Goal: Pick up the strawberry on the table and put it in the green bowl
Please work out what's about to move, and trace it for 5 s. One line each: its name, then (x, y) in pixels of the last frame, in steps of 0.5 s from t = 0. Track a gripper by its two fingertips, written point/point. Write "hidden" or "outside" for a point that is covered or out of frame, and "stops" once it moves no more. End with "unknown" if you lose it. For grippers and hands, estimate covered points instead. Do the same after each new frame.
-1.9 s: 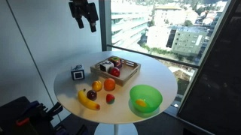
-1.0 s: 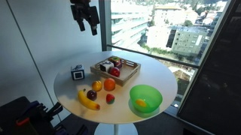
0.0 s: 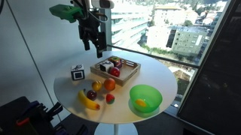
gripper: (99, 58)/(88, 51) (106, 70)/(95, 62) (106, 72)/(95, 64) (106, 76)/(95, 68) (108, 90)/(98, 81) (111, 98)/(101, 88) (113, 100)/(103, 90) (115, 99)/(105, 89) (116, 100)/(106, 90) (116, 102)/(106, 92) (115, 103)/(108, 95)

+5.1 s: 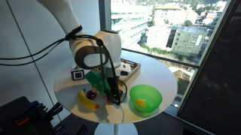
red strawberry: (111, 99) (113, 96) (119, 88) (126, 84) (133, 85) (137, 91) (141, 97) (141, 102) stops
yellow lemon: (141, 104) (141, 104) (141, 104) (141, 104) (141, 104) (141, 104) (143, 104) (151, 103) stops
gripper: (115, 103)/(109, 97) (117, 99)/(111, 94) (123, 92)/(117, 86) (130, 88)/(124, 82) (138, 91)/(132, 85) (144, 95)/(138, 88) (145, 99)/(138, 90) (145, 99)/(135, 87) (137, 92)/(128, 81) (128, 85)/(118, 74) (119, 77)/(109, 67)

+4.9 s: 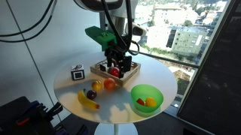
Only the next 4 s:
gripper: (120, 78)/(110, 68) (114, 69)/(102, 61) (109, 67)/(97, 61) (108, 68)/(95, 62) (108, 68)/(95, 62) (106, 61)/(93, 57) (98, 52)/(85, 48) (90, 45)/(77, 41) (88, 42)/(76, 39)

